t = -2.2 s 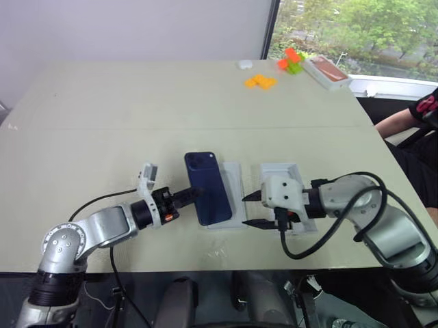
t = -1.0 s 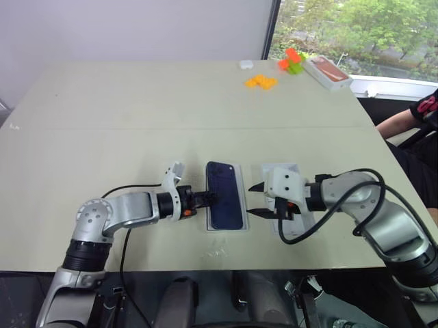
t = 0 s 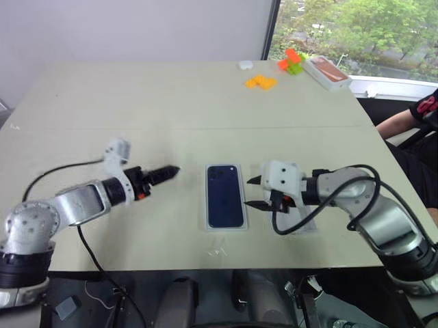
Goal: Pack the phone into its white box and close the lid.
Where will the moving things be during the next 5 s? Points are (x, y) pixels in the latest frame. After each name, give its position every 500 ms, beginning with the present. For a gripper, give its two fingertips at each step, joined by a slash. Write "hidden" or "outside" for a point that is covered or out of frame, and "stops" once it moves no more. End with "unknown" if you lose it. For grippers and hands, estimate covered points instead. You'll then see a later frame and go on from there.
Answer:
white box base: (225, 197) (225, 197) (225, 197) (225, 197) (225, 197) (225, 197) (224, 197) (220, 199) (219, 198) stops
white box lid with blue phone picture: (288, 199) (288, 199) (288, 199) (288, 199) (288, 199) (287, 197) (271, 183) (213, 144) (196, 171) (187, 188) (201, 190)
left gripper: (180, 168)/(176, 172) (175, 182)/(158, 175) (182, 204)/(166, 187) (190, 214)/(177, 193) (190, 213)/(176, 193) (192, 214)/(178, 193) (189, 209)/(175, 189) (168, 191)/(151, 176) (168, 190)/(151, 175) (174, 188)/(156, 173) (197, 190)/(180, 172)
right gripper: (244, 202)/(246, 182) (246, 187)/(248, 180) (255, 187)/(261, 179) (256, 189)/(269, 179) (253, 182)/(266, 174) (259, 191)/(271, 184) (249, 184)/(253, 183) (204, 137)/(208, 141) (188, 155)/(194, 163) (184, 161)/(195, 176) (227, 173)/(239, 165)

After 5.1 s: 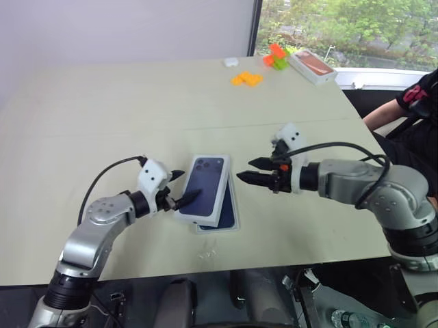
white box lid with blue phone picture: (203, 190) (203, 190) (208, 190) (214, 191) (215, 196) (217, 200) (218, 201) (219, 202) (220, 203) stops
left gripper: (202, 190)/(185, 172) (170, 172)/(153, 161) (177, 189)/(174, 188) (192, 200)/(190, 198) (194, 206)/(192, 204) (195, 210)/(193, 208) (193, 209)/(191, 206) (188, 203)/(186, 201) (179, 184)/(177, 182) (170, 165)/(168, 163) (142, 163)/(140, 161)
right gripper: (236, 175)/(248, 163) (246, 173)/(253, 165) (237, 181)/(239, 178) (232, 183)/(234, 181) (235, 191)/(237, 189) (237, 197)/(239, 195) (242, 198)/(244, 196) (247, 197)/(249, 195) (246, 188)/(248, 186) (246, 179)/(248, 177) (262, 163)/(264, 161)

